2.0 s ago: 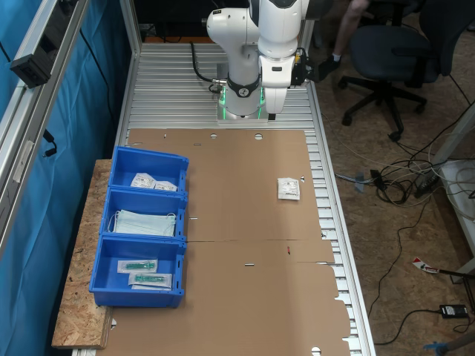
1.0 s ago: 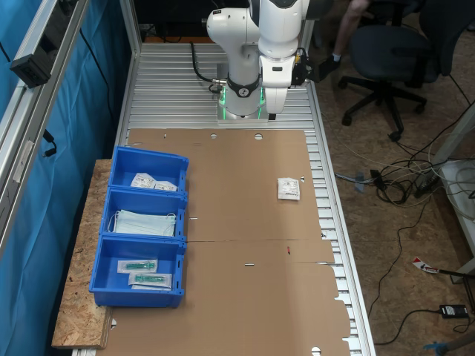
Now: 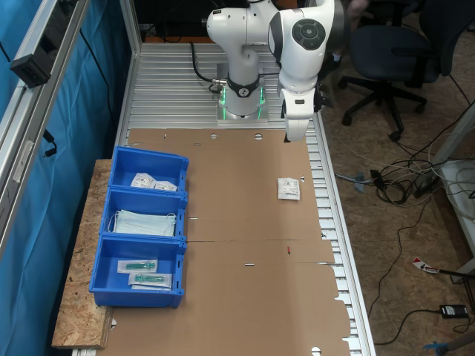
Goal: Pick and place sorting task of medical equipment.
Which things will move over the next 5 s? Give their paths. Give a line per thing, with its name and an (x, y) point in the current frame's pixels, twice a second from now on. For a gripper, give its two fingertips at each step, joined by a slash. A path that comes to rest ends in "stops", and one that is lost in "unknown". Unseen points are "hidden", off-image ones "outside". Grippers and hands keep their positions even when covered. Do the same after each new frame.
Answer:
gripper: (287, 141)/(284, 118) (296, 157)/(291, 134) (297, 173)/(292, 151) (289, 178)/(285, 157) (287, 187)/(283, 167) (290, 192)/(286, 173) (292, 194)/(287, 175) (291, 195)/(287, 176) (291, 196)/(287, 177) (293, 200)/(289, 181) (293, 200)/(289, 181)

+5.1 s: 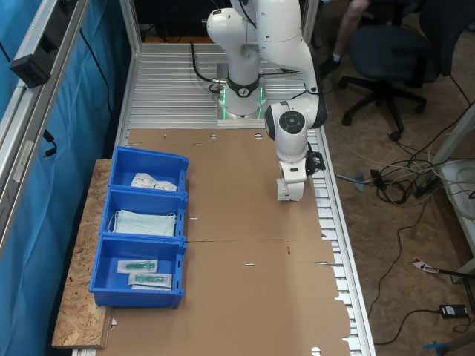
white gauze packet: (288, 190) (286, 188) (286, 188) (285, 187) (285, 186) (285, 186) (285, 184) (274, 175) (243, 160) (208, 146) (190, 145)
gripper: (293, 200)/(289, 181) (292, 200)/(288, 180) (291, 200)/(287, 181) (290, 200)/(287, 181) (289, 197)/(287, 184) (289, 192)/(288, 189) (290, 193)/(290, 190) (283, 185)/(283, 183) (250, 169)/(251, 166) (205, 152)/(207, 150) (182, 144)/(184, 142)

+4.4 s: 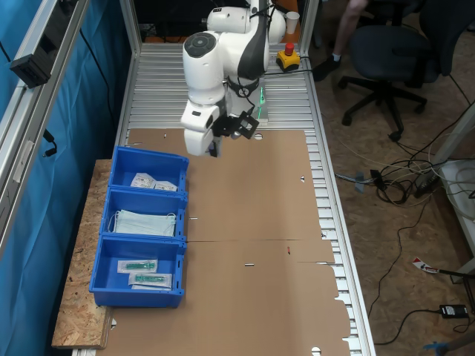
white gauze packet: (212, 147) (193, 145) (175, 143) (159, 143) (153, 147) (151, 149) (151, 150) (151, 150) (150, 161) (159, 175) (165, 180)
gripper: (212, 155)/(214, 152) (186, 145)/(188, 143) (171, 144)/(173, 142) (161, 150)/(164, 148) (153, 154)/(156, 152) (152, 156)/(155, 154) (152, 156)/(155, 154) (151, 157)/(154, 155) (152, 157)/(154, 155) (145, 161)/(160, 151) (151, 167)/(171, 151)

